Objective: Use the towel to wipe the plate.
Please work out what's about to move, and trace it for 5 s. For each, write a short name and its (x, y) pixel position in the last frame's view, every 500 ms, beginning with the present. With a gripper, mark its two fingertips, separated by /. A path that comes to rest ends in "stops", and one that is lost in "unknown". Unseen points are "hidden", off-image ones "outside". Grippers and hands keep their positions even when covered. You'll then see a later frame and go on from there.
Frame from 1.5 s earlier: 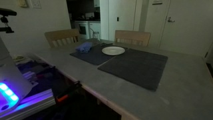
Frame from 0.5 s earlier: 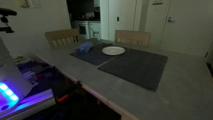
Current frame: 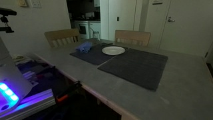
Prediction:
gripper: (91, 2)/(82, 1) (91, 15)/(83, 14) (93, 31)/(86, 28) (92, 38)/(86, 36) (90, 42)/(85, 39) (89, 44)/(85, 42) (89, 46)/(85, 43) (90, 46)/(87, 43) (88, 48)/(86, 45) (86, 49)/(86, 46) (86, 47)/(86, 46)

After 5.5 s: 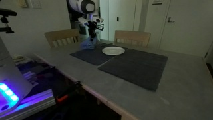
blue towel: (89, 44) (101, 41) (113, 38) (122, 35) (121, 40) (117, 45) (113, 47) (110, 47) (107, 47) (106, 47) (107, 48)
gripper: (92, 41)/(91, 41) (101, 38)/(101, 37) (113, 33)/(112, 33) (122, 30)/(121, 31) (122, 35)/(121, 35) (117, 41)/(116, 42) (113, 44)/(113, 45) (109, 46)/(109, 46) (106, 46)/(105, 46) (103, 46)/(103, 45) (107, 46)/(106, 46)

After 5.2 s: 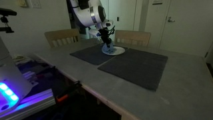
blue towel: (108, 48) (110, 48) (114, 48) (118, 48) (119, 49) (116, 50) (112, 50) (106, 49) (105, 49) (107, 49) (110, 49)
gripper: (108, 47)/(108, 47) (110, 47)/(110, 47) (114, 46)/(114, 45) (120, 46)/(119, 46) (120, 48)/(120, 48) (117, 50)/(117, 50) (111, 51)/(111, 51) (106, 50)/(106, 50) (105, 48)/(104, 48) (107, 48)/(106, 48) (111, 48)/(110, 48)

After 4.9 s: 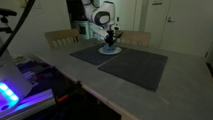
blue towel: (109, 49) (111, 49) (112, 50) (108, 49) (108, 49) (112, 48) (117, 48) (110, 48) (99, 43) (91, 39) (86, 42)
gripper: (110, 48)/(109, 48) (116, 49)/(116, 49) (113, 50)/(113, 50) (107, 50)/(107, 50) (107, 48)/(107, 48) (112, 47)/(112, 47) (120, 48)/(119, 47) (110, 49)/(110, 49) (102, 41)/(102, 41) (92, 35)/(92, 35) (88, 40)/(87, 40)

